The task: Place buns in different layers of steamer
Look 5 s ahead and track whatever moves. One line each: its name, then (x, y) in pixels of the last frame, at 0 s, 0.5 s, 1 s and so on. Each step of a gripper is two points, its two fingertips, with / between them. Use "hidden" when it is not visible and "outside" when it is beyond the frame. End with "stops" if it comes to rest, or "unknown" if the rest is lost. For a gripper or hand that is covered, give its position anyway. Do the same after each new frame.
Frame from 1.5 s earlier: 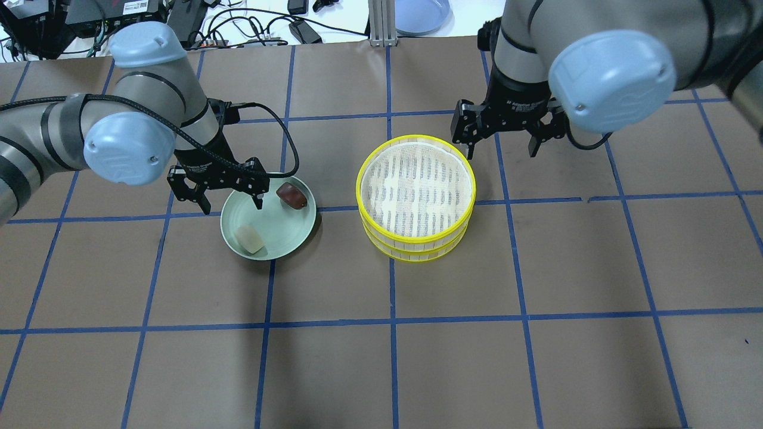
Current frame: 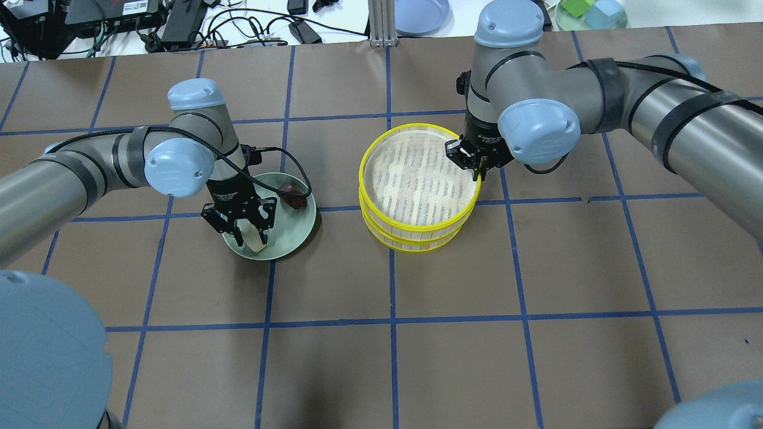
white bun: (252, 237) (248, 216) (262, 190) (326, 173) (378, 183) (383, 199) (381, 199) (381, 199) (381, 199) hidden hidden
yellow-rimmed steamer tray: (420, 182) (446, 172) (487, 162) (548, 159) (582, 162) (582, 163) (549, 159) (483, 156) (436, 164) (421, 175) (415, 179)
robot's left gripper: (240, 244)/(268, 241) (250, 234)/(254, 233) (254, 188)/(259, 188) (329, 166)/(333, 165) (387, 188)/(391, 186) (377, 202)/(407, 189) (340, 176)/(383, 162) (257, 167)/(301, 162) (249, 203)/(291, 198) (254, 205)/(292, 200) (259, 189)/(294, 184)
robot's right gripper: (476, 176)/(480, 176) (487, 165)/(492, 165) (547, 157)/(551, 157) (616, 152)/(621, 152) (645, 155)/(649, 154) (646, 155)/(650, 155) (618, 151)/(623, 150) (538, 154)/(543, 155) (482, 165)/(487, 166) (474, 173)/(478, 173) (471, 176)/(475, 176)

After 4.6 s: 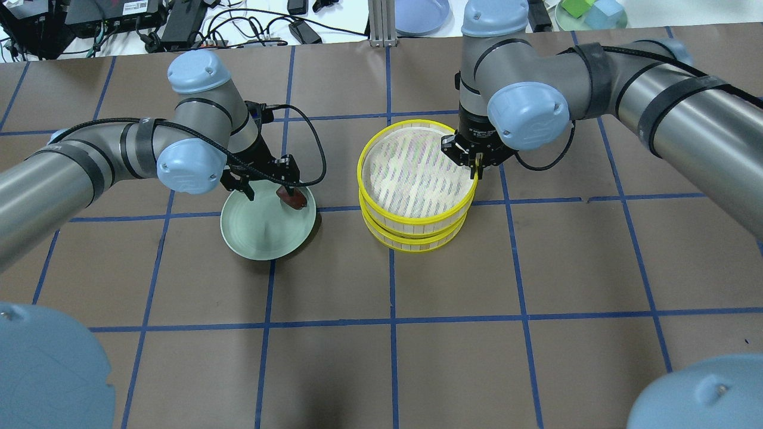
brown bun: (292, 195) (292, 195) (290, 197) (287, 198) (291, 180) (294, 160) (353, 161) (368, 174) (375, 188) (380, 198) (380, 198)
robot's left gripper: (255, 200)/(292, 195) (261, 190)/(296, 185) (267, 197)/(299, 192) (279, 198)/(291, 196) (279, 185)/(282, 185) (288, 160)/(292, 159) (349, 156)/(352, 155) (378, 187)/(381, 185) (372, 195)/(397, 185) (314, 163)/(362, 148) (189, 140)/(245, 132)
robot's right gripper: (474, 174)/(478, 174) (470, 176)/(474, 176) (468, 179)/(480, 179) (456, 166)/(504, 165) (464, 143)/(521, 143) (480, 118)/(548, 117) (511, 96)/(577, 94) (517, 101)/(583, 98) (519, 109)/(585, 105) stops

